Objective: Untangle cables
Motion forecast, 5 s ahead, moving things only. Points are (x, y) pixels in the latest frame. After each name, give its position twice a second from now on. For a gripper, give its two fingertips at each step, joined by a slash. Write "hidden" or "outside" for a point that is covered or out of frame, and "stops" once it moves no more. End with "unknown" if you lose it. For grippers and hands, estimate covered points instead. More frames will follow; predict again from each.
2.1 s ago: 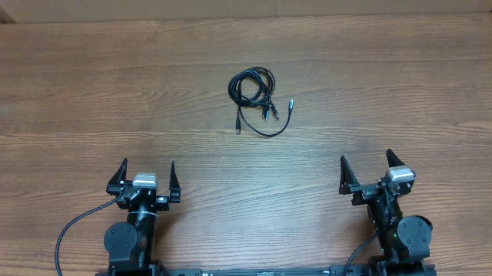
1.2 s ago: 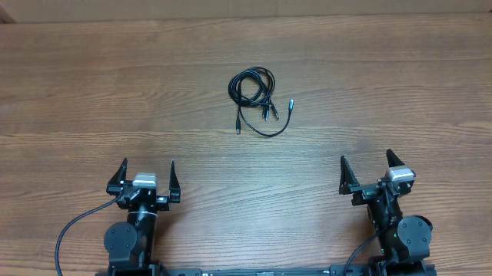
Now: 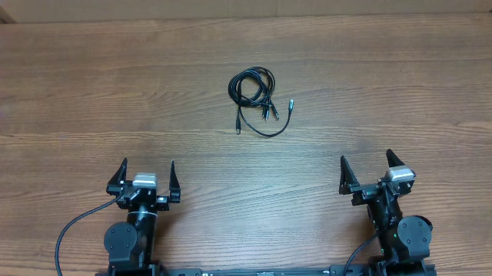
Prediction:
black cable: (251, 91) (251, 91) (251, 91) (251, 91) (251, 91) (251, 91) (251, 91) (251, 91) (253, 92) (258, 95) (263, 88)
robot's left gripper: (129, 160)/(172, 163) (129, 160)/(172, 163) (131, 168)/(173, 169) (129, 170)/(171, 171) (133, 148)/(174, 147) (155, 116)/(188, 106) (195, 92)/(228, 85) (223, 108)/(249, 98) (244, 108)/(253, 102) (247, 104)/(247, 104) (262, 86)/(262, 86)
robot's right gripper: (345, 158)/(385, 151) (345, 157)/(386, 151) (342, 159)/(381, 155) (342, 143)/(381, 141) (331, 135)/(368, 134) (317, 118)/(351, 114) (323, 124)/(358, 123) (333, 115)/(372, 116) (330, 118)/(368, 119) (324, 114)/(360, 114) (294, 109)/(320, 108)

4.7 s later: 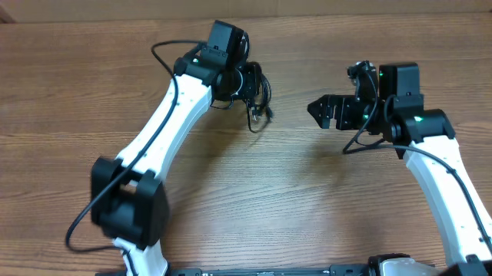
black cable with silver plug: (257, 95) (268, 94) (273, 96) (266, 102) (258, 124) (259, 153) (257, 140) (256, 129) (255, 128) (254, 127) (251, 123)
black cable: (256, 89) (268, 87) (274, 89) (271, 95) (266, 114) (263, 140) (261, 126) (259, 116) (258, 117) (258, 115) (254, 111)
robot's left gripper: (255, 88)/(255, 88) (265, 90)/(265, 90) (276, 90)/(277, 90) (254, 100)/(268, 102) (240, 98)/(263, 101) (243, 103)/(259, 102) (255, 111)/(268, 106) (248, 103)/(259, 96) (252, 101)/(262, 91) (256, 103)/(264, 95) (252, 100)/(252, 100)
robot's right gripper: (311, 109)/(342, 108) (287, 107)/(311, 105) (288, 101)/(298, 99) (289, 108)/(289, 108) (284, 122)/(284, 122) (275, 130)/(275, 130) (271, 109)/(271, 109) (269, 103)/(269, 103) (267, 101)/(267, 101) (267, 101)/(267, 101) (271, 97)/(271, 97)

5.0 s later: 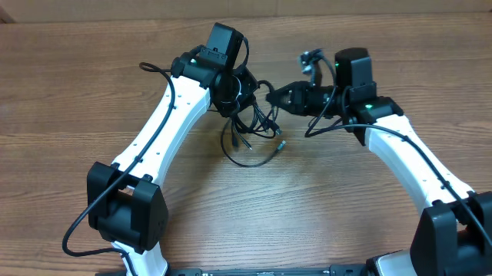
black cable with silver plug: (251, 123) (247, 114) (247, 107) (254, 111) (269, 115) (282, 113) (274, 106) (268, 115) (274, 123) (271, 126) (271, 125)
black cable: (254, 111) (248, 106) (246, 104) (254, 107) (269, 112) (281, 112) (272, 106) (266, 114) (272, 122) (268, 125) (268, 124)
robot's left gripper: (252, 100)/(252, 100) (233, 78)/(233, 78) (251, 92)/(251, 92) (263, 95)/(263, 96) (261, 97)/(261, 97) (246, 96)/(246, 96) (211, 78)/(211, 78) (209, 79)/(209, 79) (231, 103)/(247, 102) (200, 96)/(224, 92) (187, 125)/(205, 112)
robot's right gripper: (271, 97)/(271, 97) (322, 97)/(326, 101) (278, 105)/(286, 104) (268, 112)/(270, 112) (279, 113)/(279, 113) (344, 137)/(344, 137) (366, 135)/(366, 135) (327, 117)/(351, 130) (307, 115)/(332, 124) stops

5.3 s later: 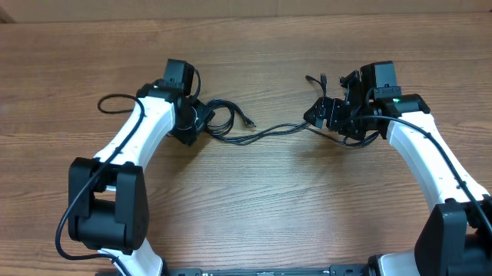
black cable with silver plug: (271, 125) (271, 125) (271, 125) (271, 126) (279, 128) (289, 129) (299, 131) (301, 131) (300, 131) (298, 132) (296, 133)
black cable: (268, 124) (268, 124) (268, 124) (269, 125) (276, 127) (285, 128) (293, 129) (295, 129) (294, 128) (292, 128) (289, 129)
robot's left gripper: (197, 135)/(209, 119) (205, 133)/(215, 119) (205, 138)/(215, 124) (210, 136)/(211, 135) (231, 106)/(231, 106) (261, 113)/(261, 113) (267, 114)/(267, 114) (266, 116)/(267, 116) (266, 109)/(266, 109) (240, 94)/(240, 94) (258, 111)/(258, 111)
robot's right gripper: (307, 118)/(334, 127) (307, 118)/(334, 127) (307, 118)/(334, 127) (307, 118)/(334, 127) (299, 117)/(326, 123) (287, 123)/(310, 121) (290, 115)/(304, 113) (294, 110)/(299, 109) (299, 113)/(299, 113) (326, 119)/(327, 120) (289, 108)/(297, 107)

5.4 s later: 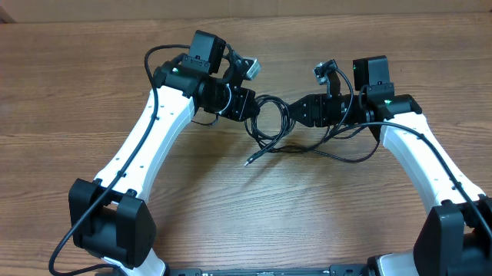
black cable with silver plug: (294, 133) (292, 131) (296, 133) (298, 134) (298, 135) (313, 134) (335, 139) (327, 143) (321, 147) stops
black cable: (288, 129) (284, 127) (289, 128) (290, 130) (291, 130) (306, 129) (327, 133) (317, 135) (309, 137) stops
robot's left gripper: (258, 111)/(258, 111) (250, 108)/(250, 108) (261, 111)/(261, 111) (262, 111)/(262, 111) (264, 111)/(264, 111) (258, 110)/(258, 110) (218, 88)/(218, 88) (221, 96)/(223, 96) (248, 117)/(270, 114) (254, 120)/(276, 126) (257, 112)/(277, 124)
robot's right gripper: (286, 112)/(295, 110) (286, 110)/(302, 107) (284, 111)/(292, 109) (290, 114)/(290, 114) (291, 114)/(291, 114) (321, 124)/(321, 124) (355, 131)/(357, 131) (315, 120)/(315, 120) (318, 127)/(318, 127) stops

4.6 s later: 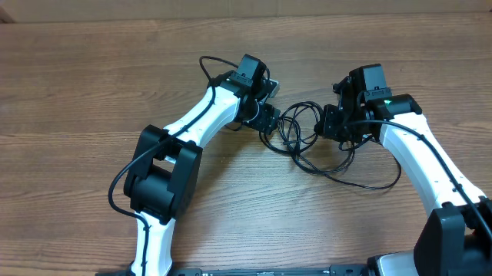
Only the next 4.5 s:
black cable with silver plug: (321, 147) (321, 147) (321, 147) (323, 148) (307, 140) (294, 135) (285, 132) (279, 130) (279, 130) (272, 123)
black cable: (309, 138) (309, 138) (309, 138) (311, 139) (293, 130) (281, 125) (273, 123) (268, 122) (268, 122) (262, 115)
robot's left gripper: (254, 118)/(275, 126) (258, 111)/(278, 124) (256, 115)/(275, 128) (272, 126)/(273, 126) (244, 120)/(244, 120) (260, 90)/(260, 90) (240, 96)/(250, 100) (210, 107)/(231, 105) (207, 115)/(216, 112) (228, 89)/(228, 89)
robot's right gripper: (318, 130)/(318, 130) (318, 130)/(318, 130) (318, 130)/(318, 130) (318, 130)/(318, 130) (341, 137)/(341, 137) (306, 111)/(325, 117) (305, 119)/(325, 123) (308, 122)/(330, 126) stops

